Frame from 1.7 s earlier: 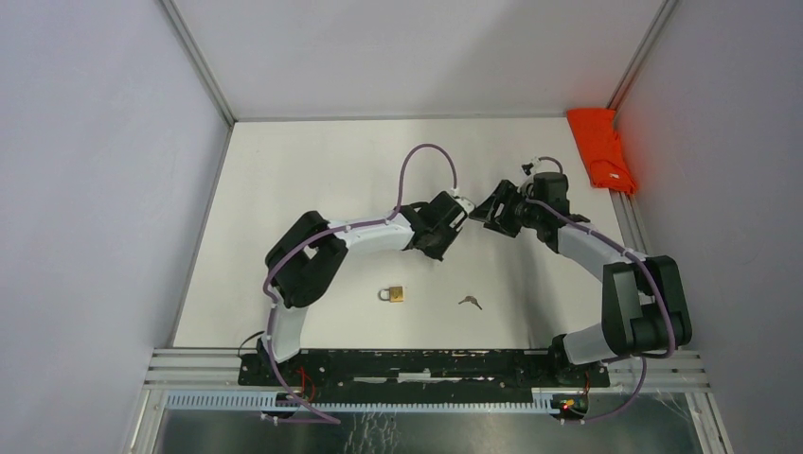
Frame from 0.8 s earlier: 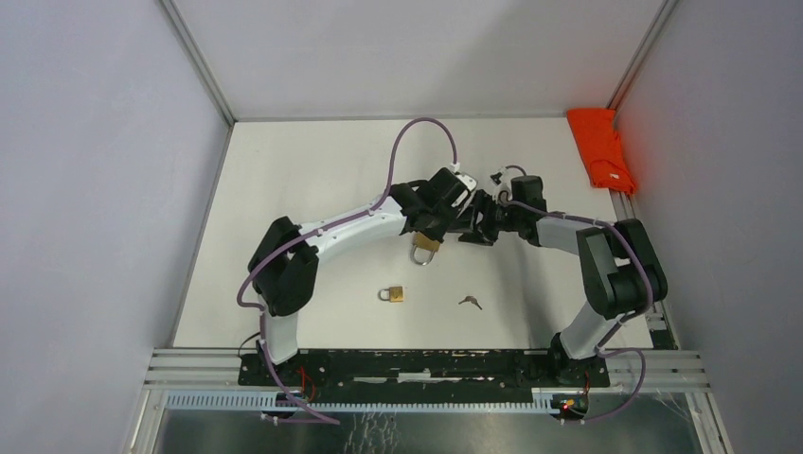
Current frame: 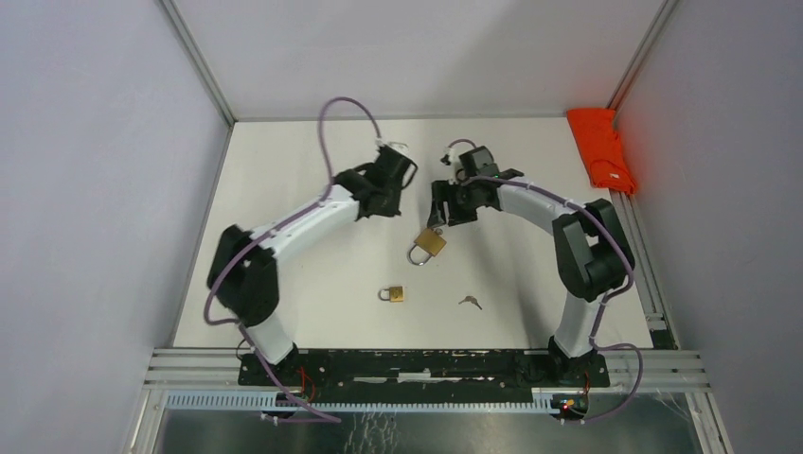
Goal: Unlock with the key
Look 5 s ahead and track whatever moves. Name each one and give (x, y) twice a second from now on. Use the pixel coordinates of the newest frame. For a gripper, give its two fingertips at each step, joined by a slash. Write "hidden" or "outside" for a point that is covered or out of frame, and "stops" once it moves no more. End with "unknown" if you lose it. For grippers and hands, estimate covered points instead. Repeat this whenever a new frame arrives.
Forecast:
large brass padlock: (427, 247) (427, 247) (427, 247) (432, 234) (441, 212) (439, 209) (432, 200) (419, 204) (416, 204) (414, 204) (408, 212)
silver keys on a ring: (438, 229) hidden hidden hidden hidden hidden hidden hidden hidden (435, 199) (435, 212)
robot's left gripper: (386, 207)/(389, 208) (362, 184)/(367, 184) (362, 190)/(370, 190) (370, 202)/(381, 203) (404, 194)/(414, 194) (418, 200)/(426, 194) (424, 200)/(430, 191) (430, 200)/(431, 198) (430, 198)/(431, 197) (428, 190)/(428, 189) (420, 206)/(420, 207)
robot's right gripper: (430, 225)/(449, 224) (426, 246)/(446, 237) (426, 250)/(443, 241) (434, 243)/(449, 235) (442, 213)/(459, 206) (440, 208)/(457, 202) (434, 201)/(450, 196) (424, 206)/(440, 200) (425, 205)/(440, 199) (464, 161)/(481, 155) (450, 189)/(456, 185)

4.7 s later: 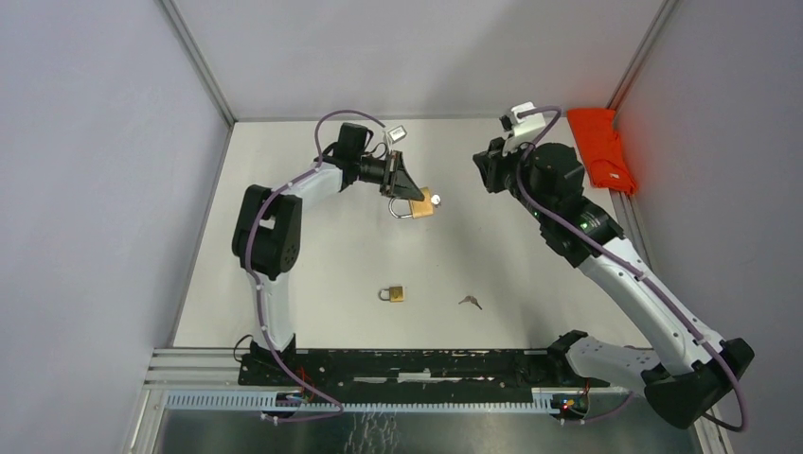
large brass padlock: (413, 204) (404, 213) (399, 219) (399, 219) (400, 218) (399, 216) stops
silver keys on a ring: (435, 199) (432, 214) (427, 222) (429, 224) (429, 222) (427, 219) stops
robot's left gripper: (424, 199)/(424, 199) (417, 202)/(416, 204) (413, 214)/(412, 216) (413, 213)/(412, 215) (413, 213)/(412, 214) (413, 211)/(412, 213) stops
robot's right gripper: (476, 155)/(479, 154) (436, 202)/(441, 198) (437, 200)/(439, 197) (427, 218)/(428, 216) (425, 221)/(425, 221) (423, 227)/(425, 218) (425, 222)/(428, 214) (436, 205)/(442, 197) (432, 208)/(436, 199) (421, 216)/(423, 212) (423, 214)/(427, 207)

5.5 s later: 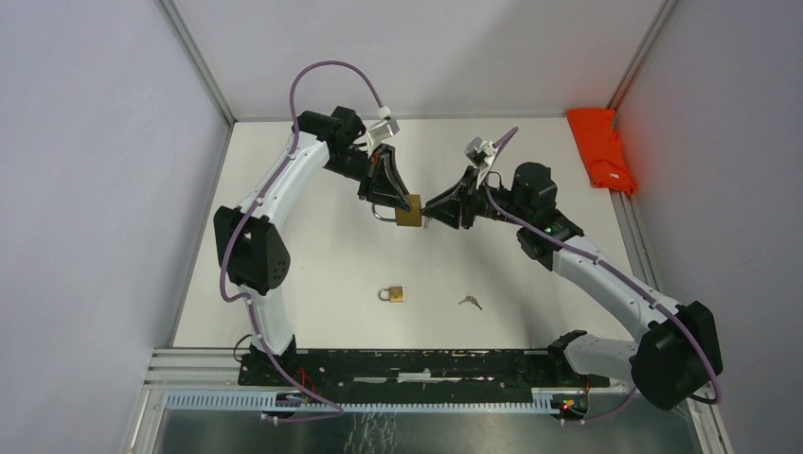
large brass padlock: (399, 211) (396, 206) (392, 200) (389, 196) (399, 192) (429, 192) (439, 199) (440, 205) stops
silver keys on a ring: (427, 216) (425, 212) (423, 208) (423, 203) (431, 196) (461, 197) (463, 197) (460, 195) (458, 194) hidden hidden
robot's left gripper: (413, 206)/(412, 208) (413, 204)/(412, 206) (408, 195)/(407, 197) (407, 192)/(407, 194) (409, 187)/(410, 189) (444, 187)/(445, 188) (451, 198)/(452, 198) (445, 195)/(451, 195) (423, 185)/(427, 184) (426, 207)/(431, 207) (424, 214)/(431, 214)
robot's right gripper: (424, 209)/(427, 204) (422, 208)/(422, 208) (416, 200)/(416, 200) (415, 196)/(415, 196) (417, 189)/(417, 189) (455, 185)/(461, 193) (481, 170)/(487, 171) (450, 200)/(457, 201) (445, 196)/(446, 196) (445, 205)/(446, 205) (445, 205)/(446, 205)

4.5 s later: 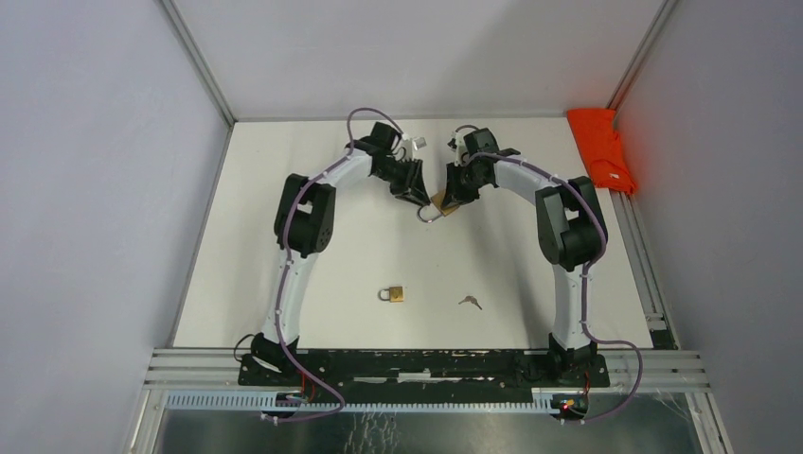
large brass padlock: (439, 207) (436, 209) (433, 211) (429, 209) (425, 208) (425, 208) (423, 207) (412, 206) stops
robot's left gripper: (424, 204)/(430, 204) (425, 214)/(431, 215) (435, 226)/(437, 227) (412, 213)/(423, 215) (406, 214)/(416, 216) (411, 211)/(416, 212) (412, 211)/(412, 211) (400, 206)/(400, 206) (399, 203)/(399, 203) (418, 196)/(418, 196) (359, 143)/(359, 143)
robot's right gripper: (445, 206)/(446, 206) (445, 205)/(447, 205) (446, 209)/(447, 209) (443, 206)/(447, 206) (442, 209)/(445, 209) (442, 206)/(445, 207) (443, 200)/(446, 200) (444, 203)/(447, 203) (442, 204)/(445, 205) (443, 208)/(446, 208) (407, 199)/(416, 197)

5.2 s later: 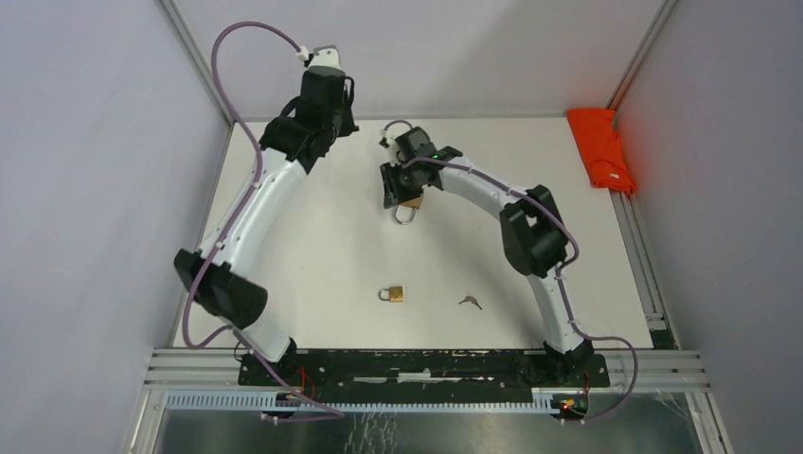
large brass padlock: (406, 207) hidden (409, 206) (412, 208) (418, 211) (414, 209) (414, 209) (414, 209) (416, 211) (427, 219) (435, 221)
robot's left gripper: (344, 119)/(346, 118) (343, 145)/(344, 145) (341, 137)/(342, 136) (340, 140)/(342, 140) (340, 140)/(342, 140) (346, 141)/(348, 141) (349, 141)/(351, 141) (347, 139)/(349, 139) (346, 141)/(349, 140) (347, 141)/(349, 140) (360, 146)/(362, 146)
robot's right gripper: (387, 205)/(396, 202) (393, 224)/(402, 221) (395, 211)/(404, 207) (403, 215)/(403, 215) (414, 218)/(414, 218) (426, 227)/(426, 227) (386, 185)/(394, 183) (407, 219)/(416, 215) (410, 225)/(418, 221) (427, 228)/(427, 228) (437, 223)/(437, 223)

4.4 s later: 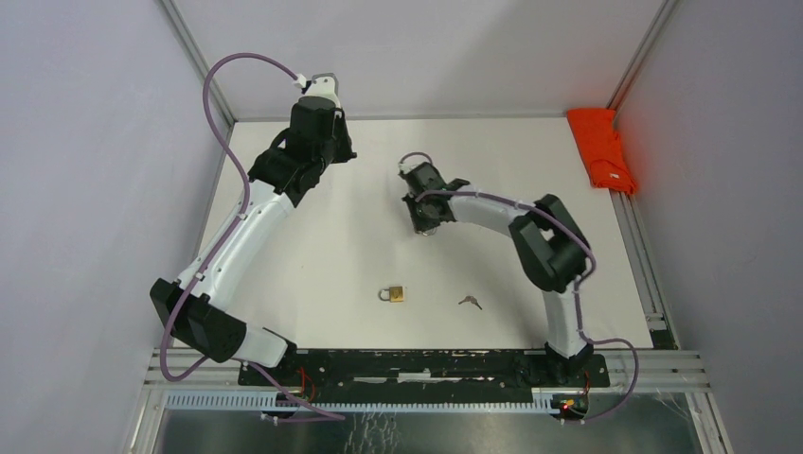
large brass padlock: (425, 218) (433, 221) (442, 223) (449, 223) (456, 218) (462, 220) (473, 215) (481, 213) stops
silver keys on a ring: hidden hidden (442, 209) (447, 207) (458, 201) (461, 203) (467, 196) stops
robot's left gripper: (347, 141)/(349, 140) (357, 146)/(359, 145) (402, 167)/(402, 167) (441, 225)/(441, 225) (457, 223)/(457, 223) (463, 215)/(463, 215) (459, 223)/(459, 223) (454, 225)/(454, 225) (437, 193)/(437, 193) (416, 174)/(416, 174) (414, 174)/(414, 174)
robot's right gripper: (420, 227)/(420, 227) (438, 220)/(438, 220) (442, 227)/(442, 227) (450, 228)/(450, 228) (452, 226)/(452, 226) (457, 225)/(457, 225) (489, 228)/(489, 228) (503, 233)/(507, 234) (493, 203)/(500, 203) (480, 230)/(485, 229) (486, 226)/(490, 225)

